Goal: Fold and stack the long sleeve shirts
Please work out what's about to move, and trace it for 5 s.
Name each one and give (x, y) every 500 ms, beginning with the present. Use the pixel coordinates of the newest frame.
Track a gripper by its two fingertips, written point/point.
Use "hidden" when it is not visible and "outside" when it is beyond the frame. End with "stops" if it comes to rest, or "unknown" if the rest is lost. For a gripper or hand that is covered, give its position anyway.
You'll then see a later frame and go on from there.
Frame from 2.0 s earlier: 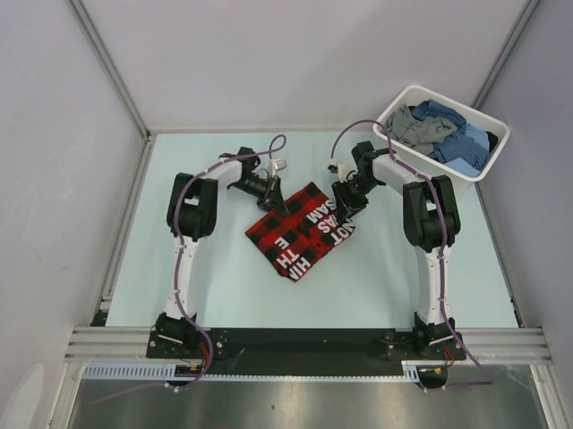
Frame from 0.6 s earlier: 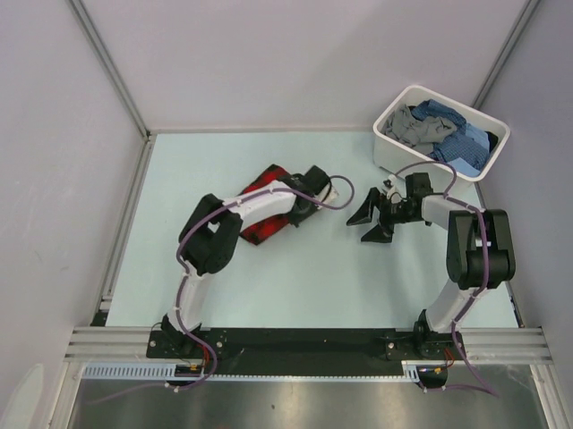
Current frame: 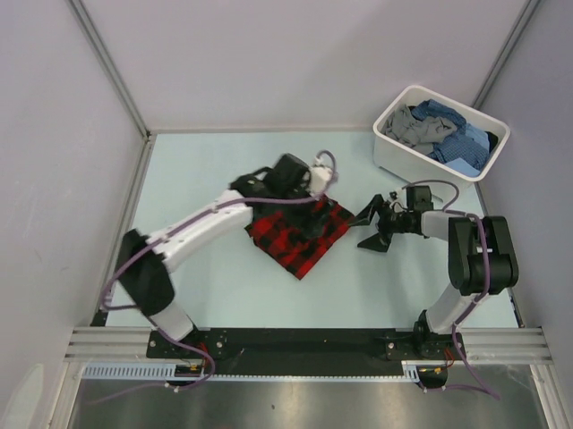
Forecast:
red and black plaid shirt: (300, 229) (300, 229) (312, 225) (321, 232) (308, 244) (279, 240) (276, 240) (276, 240) (276, 239) (276, 236) (278, 229)
robot's left gripper: (304, 215)/(321, 232) (258, 206)/(276, 216) (270, 219)/(282, 223) (293, 245)/(293, 245) (277, 248)/(288, 254) (237, 218)/(250, 221) (239, 213)/(247, 220) (242, 220)/(247, 223) (244, 223)/(246, 225) (241, 216)/(241, 216) (242, 216)/(244, 217)
robot's right gripper: (346, 225)/(357, 244) (327, 241)/(329, 243) (347, 228)/(351, 232) (353, 238)/(359, 241) (325, 223)/(325, 223) (289, 203)/(295, 197) (326, 227)/(334, 228) (315, 233)/(321, 233) (320, 236)/(322, 236) (318, 210)/(318, 210) (322, 214)/(322, 214)

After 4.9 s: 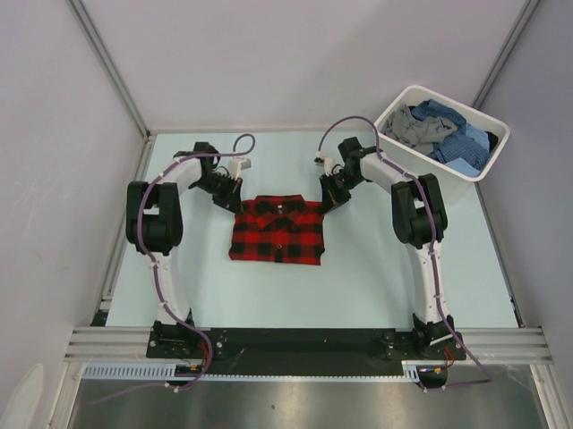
red and black plaid shirt: (278, 230) (280, 228) (280, 228) (280, 228) (280, 228) (286, 223) (285, 221) (248, 182) (215, 155) (205, 154) (194, 153)
robot's left gripper: (242, 214)/(242, 214) (216, 213)/(234, 211) (204, 207)/(224, 200) (213, 249)/(231, 234) (221, 254)/(236, 238) (242, 243)/(253, 226) (257, 222)/(257, 222) (221, 174)/(221, 174) (190, 156)/(190, 156) (177, 157)/(177, 157) (148, 144)/(170, 138)
robot's right gripper: (322, 213)/(322, 213) (321, 207)/(326, 205) (277, 216)/(280, 208) (247, 263)/(246, 253) (247, 256)/(247, 256) (252, 239)/(252, 239) (252, 237)/(253, 232) (296, 211)/(308, 188) (310, 212)/(322, 190) (311, 211)/(324, 190) (312, 208)/(325, 187)

